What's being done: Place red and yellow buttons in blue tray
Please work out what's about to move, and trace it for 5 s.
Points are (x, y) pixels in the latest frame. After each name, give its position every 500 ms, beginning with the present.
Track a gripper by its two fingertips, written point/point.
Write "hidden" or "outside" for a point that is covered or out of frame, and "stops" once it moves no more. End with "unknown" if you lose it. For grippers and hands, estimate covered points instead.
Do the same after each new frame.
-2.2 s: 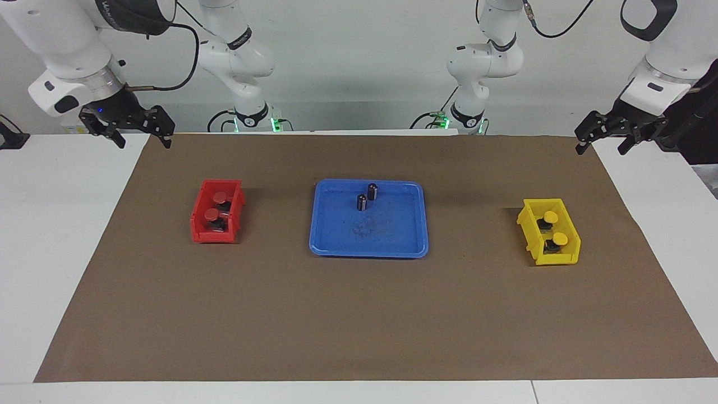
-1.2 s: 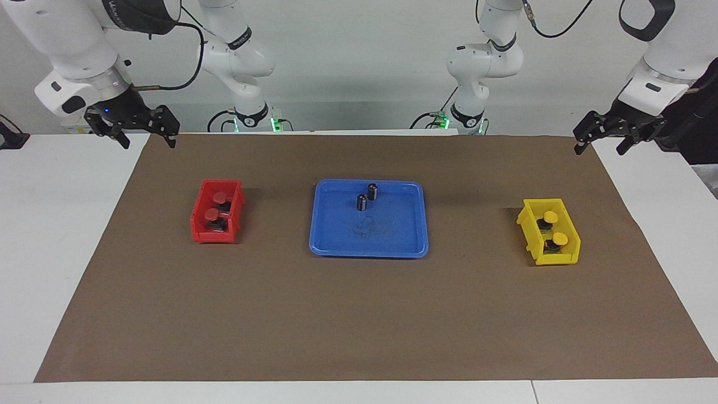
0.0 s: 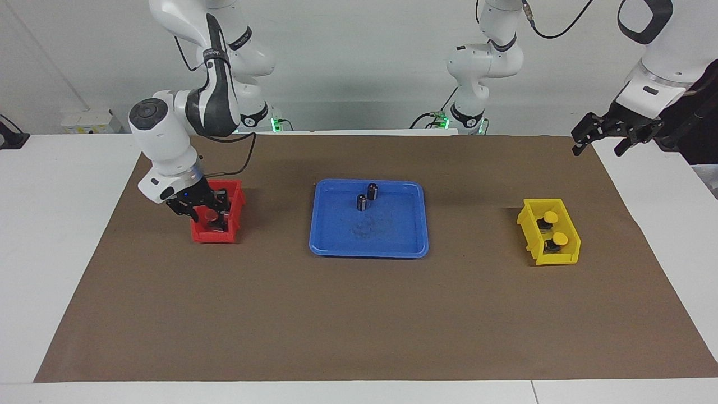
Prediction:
red button: (214, 219) (214, 219) (214, 219) (213, 217) (234, 210) (317, 209) (352, 215) (359, 217) stops
yellow button: (556, 242) (556, 242) (556, 242) (556, 242) (556, 242) (556, 242) (556, 242) (556, 242) (560, 241) (514, 233) (426, 223)
robot's left gripper: (578, 153)/(617, 152) (577, 154)/(615, 154) (577, 154)/(615, 154) (576, 154)/(615, 154) (590, 171)/(628, 168) (567, 226)/(591, 224) (560, 234)/(583, 232) (552, 241)/(575, 239) (554, 244)/(567, 243) (538, 226)/(554, 224) (418, 224)/(432, 223)
robot's right gripper: (199, 222)/(222, 219) (202, 222)/(224, 220) (203, 220)/(224, 218) (206, 219)/(221, 218) (199, 206)/(215, 204) (314, 207)/(329, 206) (344, 213)/(358, 213) (353, 215)/(368, 216) (319, 217)/(347, 218) (196, 196)/(224, 192) (202, 202)/(226, 198)

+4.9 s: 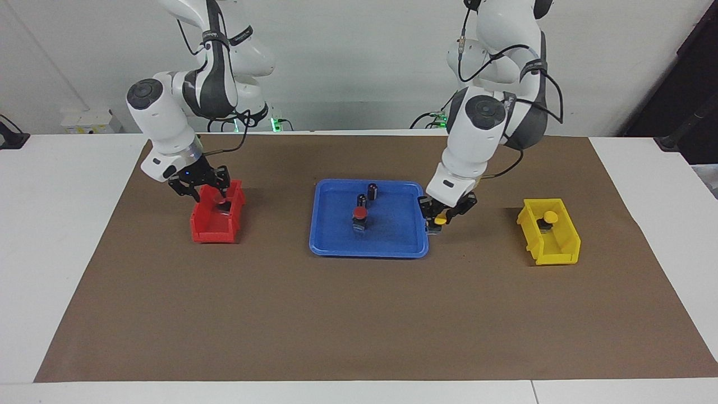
red button: (222, 202) (222, 202) (222, 202) (227, 200) (270, 202) (321, 211) (329, 217) stops
yellow button: (436, 224) (402, 220) (388, 220) stops
yellow button: (547, 221) (547, 221) (547, 221) (547, 221) (547, 221) (547, 221) (547, 221) (547, 221) (561, 214) (482, 214) (456, 215)
robot's left gripper: (432, 225)/(446, 223) (388, 219)/(401, 217) (384, 224)/(397, 223) (398, 212)/(429, 208) (515, 196)/(551, 195) (555, 213)/(586, 210) (549, 220)/(569, 218) (543, 221)/(561, 219) (559, 213)/(574, 213) (476, 213)/(491, 212) (415, 208)/(429, 209)
robot's right gripper: (198, 200)/(223, 196) (208, 202)/(229, 199) (209, 201)/(229, 199) (212, 199)/(226, 198) (275, 197)/(290, 197) (311, 208)/(325, 208) (320, 216)/(335, 216) (278, 209)/(312, 211) (171, 178)/(210, 178) (145, 159)/(187, 161) (133, 159)/(175, 159)

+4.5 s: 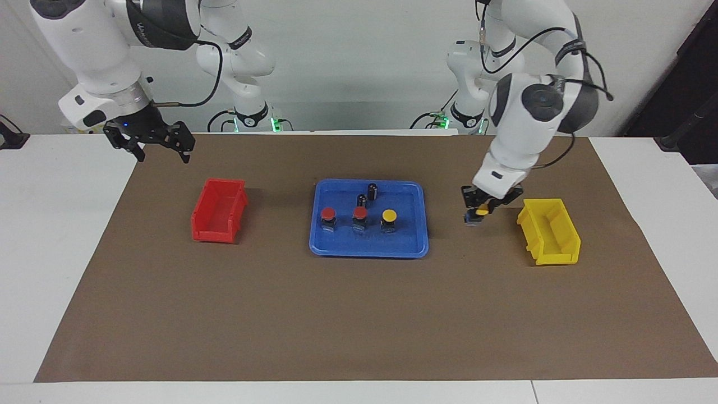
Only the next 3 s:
yellow button: (477, 214) (454, 215) (432, 216) (415, 217) stops
robot's left gripper: (469, 214)/(483, 212) (414, 208)/(428, 209) (411, 214)/(424, 214) (410, 217)/(423, 217) (404, 216)/(426, 218) (445, 200)/(478, 198) (545, 173)/(579, 171)

